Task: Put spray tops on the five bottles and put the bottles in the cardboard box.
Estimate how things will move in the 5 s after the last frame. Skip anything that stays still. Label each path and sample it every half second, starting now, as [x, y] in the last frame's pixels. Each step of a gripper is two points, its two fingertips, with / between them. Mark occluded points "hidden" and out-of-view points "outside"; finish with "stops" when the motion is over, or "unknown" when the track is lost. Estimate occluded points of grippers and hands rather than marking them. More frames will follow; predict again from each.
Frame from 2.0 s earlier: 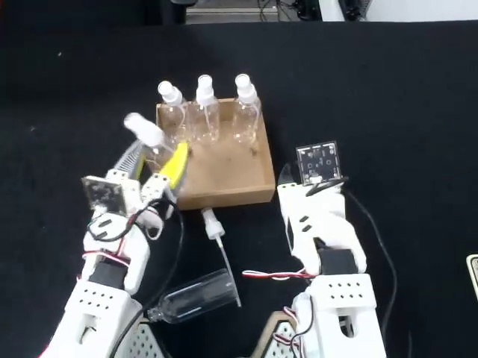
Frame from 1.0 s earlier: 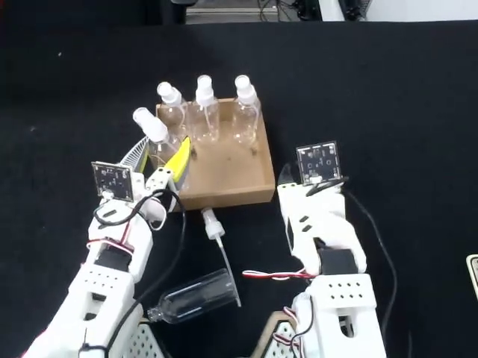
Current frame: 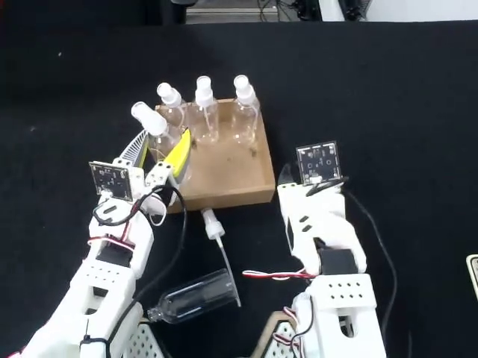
clear bottle with white spray top: [164, 144] [167, 140] [170, 143] [171, 149] [172, 154] [172, 155] [173, 156] [174, 156] [176, 165] [177, 170] [176, 170]
left gripper: [147, 129]/[189, 128] [151, 125]/[192, 125] [155, 128]/[194, 129] [158, 134]/[194, 136] [159, 138]/[195, 141] [160, 139]/[196, 142] [161, 140]/[198, 143] [162, 141]/[203, 146] [161, 143]/[209, 149] [160, 145]/[210, 152] [157, 158]/[206, 164]

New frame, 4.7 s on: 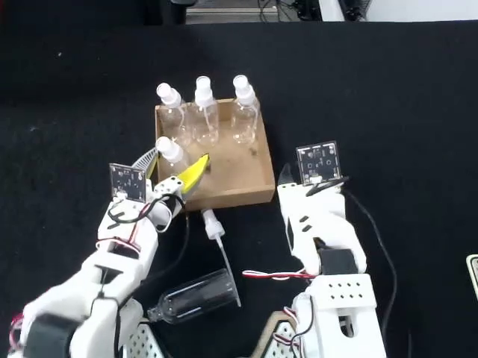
left gripper: [159, 146]/[208, 154] [155, 166]/[205, 171] [139, 182]/[184, 180] [114, 193]/[151, 182] [89, 205]/[119, 184] [76, 209]/[104, 186] [66, 211]/[93, 187] [27, 222]/[48, 190] [0, 237]/[6, 199] stops
right gripper: [288, 163]/[298, 163] [288, 163]/[298, 163] [280, 172]/[291, 170] [267, 186]/[279, 180] [254, 200]/[267, 190] [224, 240]/[234, 216] [189, 287]/[196, 245] [182, 297]/[187, 251] [180, 302]/[183, 256] [178, 305]/[181, 261] [179, 303]/[183, 264]

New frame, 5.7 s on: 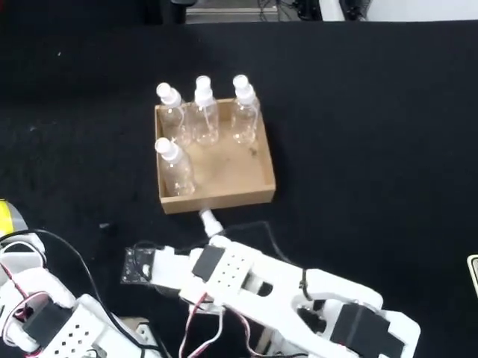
clear plastic bottle: [191, 286] [200, 279] [251, 242] [318, 219] [358, 209] [358, 201] [363, 195] [362, 191] [361, 189] stops
left gripper: [0, 239]/[3, 200] [0, 239]/[3, 200] [0, 239]/[3, 200] [0, 239]/[3, 200] [0, 239]/[3, 200] [0, 239]/[3, 200] [29, 219]/[51, 186] [82, 217]/[114, 197] [139, 220]/[178, 214] [186, 224]/[229, 228] [187, 229]/[230, 227]
right gripper: [181, 299]/[185, 268] [187, 290]/[197, 261] [234, 247]/[253, 222] [302, 224]/[326, 202] [344, 213]/[370, 197] [342, 204]/[369, 189] [347, 197]/[374, 182] [347, 193]/[375, 179] [345, 189]/[374, 177] stops

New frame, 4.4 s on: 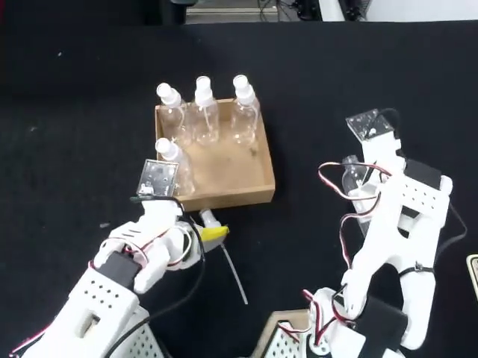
clear bottle with white spray top: [176, 170] [176, 170] [176, 170] [178, 169] [193, 135] stops
white spray top with tube: [220, 240] [220, 240] [220, 240] [220, 240] [220, 240] [219, 240] [214, 243] [209, 245] [198, 248] [182, 252] [180, 253]
left gripper: [185, 223]/[229, 228] [187, 229]/[229, 227] [190, 227]/[233, 223] [193, 222]/[236, 216] [202, 226]/[238, 219] [202, 225]/[229, 217] [197, 228]/[225, 221] [191, 231]/[221, 225] [188, 233]/[203, 229] [168, 230]/[186, 224] [130, 224]/[147, 218]

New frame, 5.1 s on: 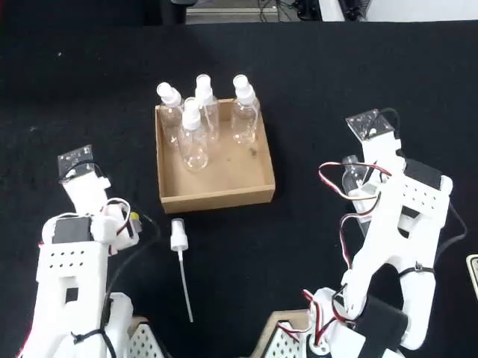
clear plastic bottle: [359, 186] [359, 186] [359, 186] [356, 180] [347, 163] [308, 155] [224, 161] [183, 169] [173, 179] stops
white spray top with tube: [181, 253] [181, 253] [173, 254] [145, 240] [105, 201] [70, 164] [42, 132] [49, 109] [79, 94] [93, 93] [115, 118]
left gripper: [122, 223]/[138, 216] [147, 232]/[177, 227] [158, 239]/[187, 237] [141, 223]/[157, 222] [97, 182]/[114, 179] [55, 143]/[72, 136] [16, 107]/[31, 95] [20, 88]/[41, 75] [54, 82]/[84, 68] [70, 83]/[101, 70] [92, 105]/[123, 96]
right gripper: [344, 186]/[374, 175] [344, 186]/[374, 175] [344, 186]/[374, 175] [341, 177]/[371, 167] [332, 154]/[363, 147] [293, 149]/[323, 138] [207, 172]/[236, 147] [166, 185]/[194, 154] [154, 191]/[184, 161] stops

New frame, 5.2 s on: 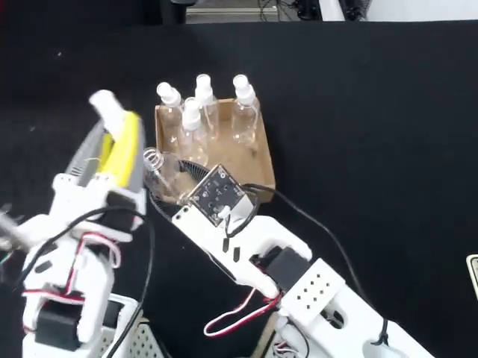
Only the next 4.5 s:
clear plastic bottle: [170, 180] [245, 158] [319, 137] [383, 121] [407, 127] [429, 136] [435, 148] [430, 156] [436, 159] [442, 162]
white spray top with tube: [126, 133] [220, 112] [314, 90] [395, 76] [424, 91] [449, 106] [452, 121] [444, 131] [451, 135] [458, 139]
left gripper: [103, 119]/[134, 112] [85, 136]/[120, 120] [66, 153]/[106, 129] [52, 169]/[95, 138] [56, 180]/[96, 149] [61, 187]/[98, 157] [63, 181]/[102, 152] stops
right gripper: [149, 190]/[179, 160] [222, 161]/[257, 144] [296, 133]/[334, 127] [359, 111]/[401, 116] [386, 116]/[423, 127] [411, 123]/[444, 139] [417, 135]/[450, 151] [413, 139]/[448, 158] [427, 130]/[461, 160] [440, 121]/[474, 163]

